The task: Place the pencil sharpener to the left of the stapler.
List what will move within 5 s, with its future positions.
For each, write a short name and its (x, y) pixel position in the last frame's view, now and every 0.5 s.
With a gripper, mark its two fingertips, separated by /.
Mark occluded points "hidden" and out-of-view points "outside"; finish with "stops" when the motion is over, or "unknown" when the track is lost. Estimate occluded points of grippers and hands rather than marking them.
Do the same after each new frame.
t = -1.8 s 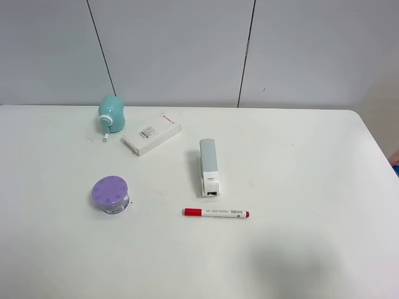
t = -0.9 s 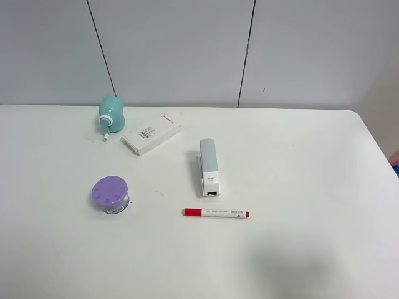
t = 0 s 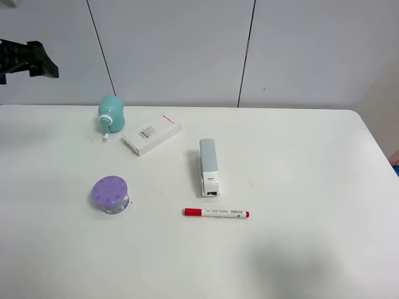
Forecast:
black robot gripper: (58, 77)/(17, 73) (103, 92)/(69, 86) (122, 102)/(90, 96) (127, 106)/(96, 101) (128, 109)/(97, 105) (129, 113)/(99, 108) (130, 116)/(100, 111) (130, 118)/(100, 114) (130, 121)/(100, 116) (128, 122)/(102, 117) (126, 121)/(103, 117)

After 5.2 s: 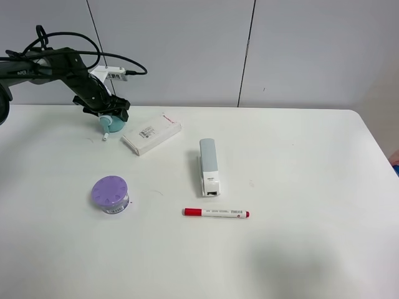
teal pencil sharpener: (112, 115) (108, 106) (123, 93) (121, 119) (150, 146) (162, 158) (165, 162) (167, 161) (169, 163) stops
black robot gripper: (126, 121)/(103, 116) (123, 112)/(98, 107) (138, 98)/(112, 92) (138, 124)/(109, 117) (167, 153)/(138, 146) (178, 167)/(150, 160) (181, 170)/(154, 162) (183, 168)/(156, 162) (184, 170)/(158, 163) (185, 170)/(158, 163) (189, 171)/(155, 162)

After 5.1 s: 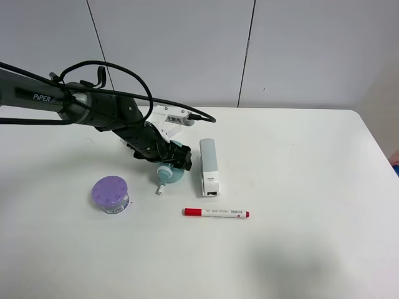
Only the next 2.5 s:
black robot gripper: (190, 171)/(155, 162) (192, 153)/(157, 145) (180, 119)/(142, 112) (135, 50)/(87, 44) outside outside

